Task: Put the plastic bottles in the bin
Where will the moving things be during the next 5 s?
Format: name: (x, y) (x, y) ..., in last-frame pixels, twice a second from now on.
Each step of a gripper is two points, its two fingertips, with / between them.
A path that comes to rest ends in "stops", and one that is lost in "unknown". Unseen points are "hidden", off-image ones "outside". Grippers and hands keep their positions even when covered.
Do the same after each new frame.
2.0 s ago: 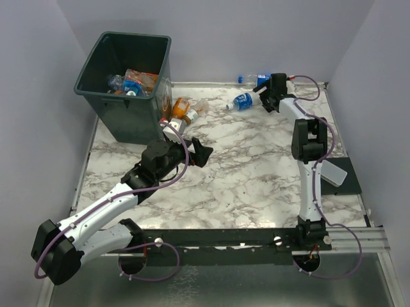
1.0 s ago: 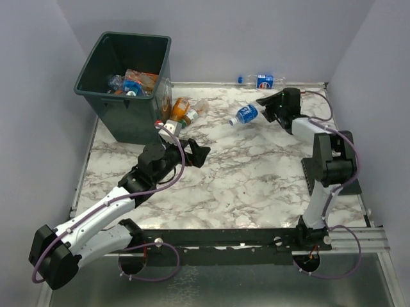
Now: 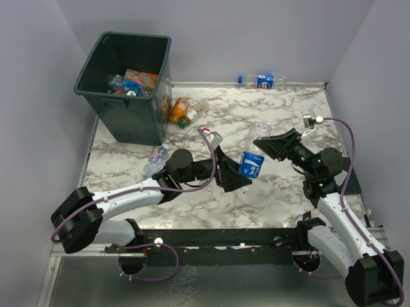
blue-label bottle with white cap: (254, 154) (255, 159) (256, 162) (243, 147) (217, 152) (223, 161) (227, 160) (230, 155) (249, 143) (263, 136) (267, 135)
robot's left gripper: (245, 168)/(252, 180) (248, 169)/(256, 181) (255, 165)/(261, 172) (243, 152)/(250, 164) (210, 143)/(213, 155) (222, 153)/(220, 162) (229, 153)/(225, 161) (230, 149)/(224, 163) (222, 146)/(232, 169) (224, 145)/(242, 167) (218, 124)/(224, 126)
robot's right gripper: (255, 140)/(257, 138) (255, 145)/(256, 142) (254, 151)/(256, 146) (257, 143)/(258, 135) (257, 148)/(256, 142) (246, 149)/(251, 152) (237, 170)/(240, 173) (238, 173)/(239, 174) (263, 154)/(269, 149) (269, 150)/(276, 143) (273, 148)/(281, 141)

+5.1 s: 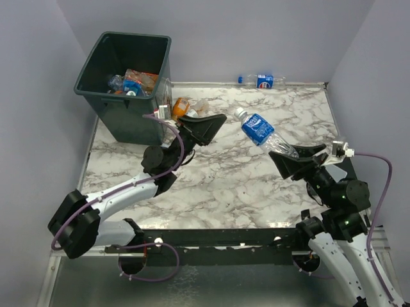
blue-label bottle with white cap: (267, 136) (264, 138) (262, 133) (258, 136) (244, 123) (188, 66) hidden hidden (134, 75) stops
robot's left gripper: (224, 114)/(226, 116) (234, 109)/(233, 108) (234, 112)/(233, 111) (238, 109)/(238, 108) (236, 102)/(238, 102) (143, 29)/(154, 28) (102, 36)/(111, 33) (108, 41)/(118, 37) (96, 34)/(122, 20) (159, 62)/(187, 59) (177, 118)/(201, 121)
robot's right gripper: (271, 150)/(279, 143) (269, 151)/(276, 144) (268, 147)/(274, 140) (265, 150)/(270, 143) (263, 149)/(272, 139) (269, 156)/(281, 143) (261, 161)/(271, 156) (261, 158)/(271, 154) (259, 157)/(269, 154) (263, 135)/(278, 140) (269, 111)/(285, 123)

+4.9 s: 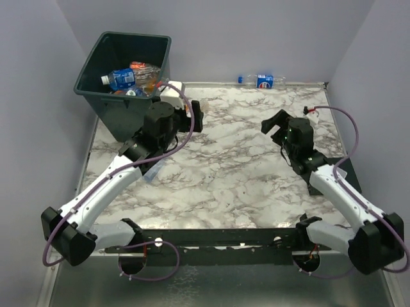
robot's left gripper: (178, 110)/(203, 113) (177, 136)/(199, 142) (179, 138)/(200, 145) (181, 140)/(202, 148) (181, 140)/(202, 147) (182, 140)/(202, 147) (182, 140)/(203, 147) stops
robot's right gripper: (265, 121)/(281, 132) (288, 89)/(299, 101) (288, 72)/(294, 82) (282, 78)/(287, 89) (274, 78)/(278, 88) (274, 84)/(275, 89) (274, 94)/(275, 95) (275, 77)/(278, 91) (276, 75)/(280, 90) (276, 75)/(280, 87) (274, 80)/(275, 83)

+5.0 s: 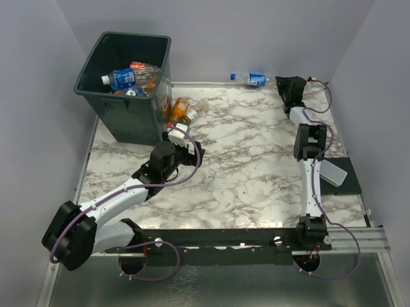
Pepsi bottle with blue cap: (254, 80) (250, 80) (245, 82) (242, 82) (238, 82) (236, 88) (236, 105) (233, 126) (233, 149) (234, 160) (234, 161)
robot's left gripper: (184, 143)/(204, 150) (184, 142)/(204, 149) (185, 142)/(205, 149) (185, 144)/(205, 150) (185, 144)/(205, 150) (185, 144)/(205, 150) (185, 141)/(205, 148) (186, 138)/(207, 145) (188, 141)/(208, 146) (192, 151)/(211, 154) (208, 181)/(228, 184)
robot's right gripper: (274, 80)/(275, 83) (271, 92)/(271, 92) (268, 77)/(273, 90) (261, 74)/(266, 87) (253, 83)/(256, 88) (254, 86)/(257, 90) (258, 105)/(260, 109) (252, 132)/(255, 135) (257, 155)/(263, 160) (258, 151)/(270, 161) (252, 147)/(261, 151)

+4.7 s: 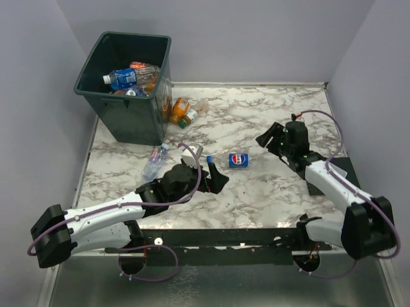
Pepsi bottle with blue cap: (234, 160) (234, 162) (233, 169) (234, 170) (236, 170) (234, 171) (236, 170) (232, 162) (236, 148) (234, 141) (198, 85)
robot's left gripper: (208, 171)/(227, 176) (205, 181)/(224, 181) (209, 172)/(227, 168) (223, 163)/(240, 160) (196, 140)/(217, 135) (172, 137)/(194, 133) (167, 141)/(190, 139) (177, 140)/(200, 140) (218, 113)/(237, 114) (234, 120)/(240, 121) (180, 44)/(190, 44)
robot's right gripper: (258, 139)/(268, 145) (250, 145)/(259, 149) (251, 166)/(259, 170) (251, 174)/(260, 179) (246, 163)/(264, 166) (230, 176)/(249, 172) (236, 185)/(255, 179) (235, 180)/(247, 177) (232, 168)/(240, 161) (233, 166)/(241, 158) (232, 154)/(246, 140)

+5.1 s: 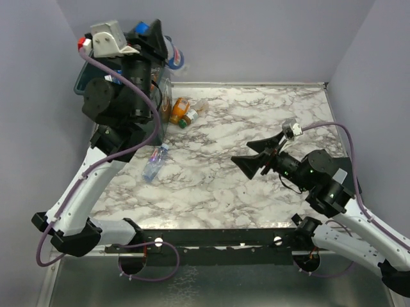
Pepsi bottle with blue cap: (168, 51) (150, 64) (133, 77) (133, 80) stops
tea bottle with green cap: (194, 113) (194, 113) (194, 113) (194, 113) (193, 113) (192, 113) (192, 116) (211, 108) (238, 98) (246, 104) (237, 92)
robot's left gripper: (145, 22)/(157, 19) (96, 34)/(108, 28) (94, 38)/(123, 22) (119, 74)/(147, 65) (112, 79)/(139, 69) (110, 82)/(137, 72) (112, 87)/(138, 77) (121, 86)/(147, 78) (199, 102)/(216, 107) (236, 126)/(250, 139) (238, 126)/(245, 131)
robot's right gripper: (232, 157)/(246, 143) (226, 157)/(241, 151) (211, 133)/(230, 137) (201, 95)/(217, 104) (199, 104)/(213, 115) (194, 101)/(206, 113) (186, 112)/(196, 119) (204, 125)/(210, 130) (239, 102)/(244, 102) (240, 110)/(244, 109) (238, 114)/(244, 112)

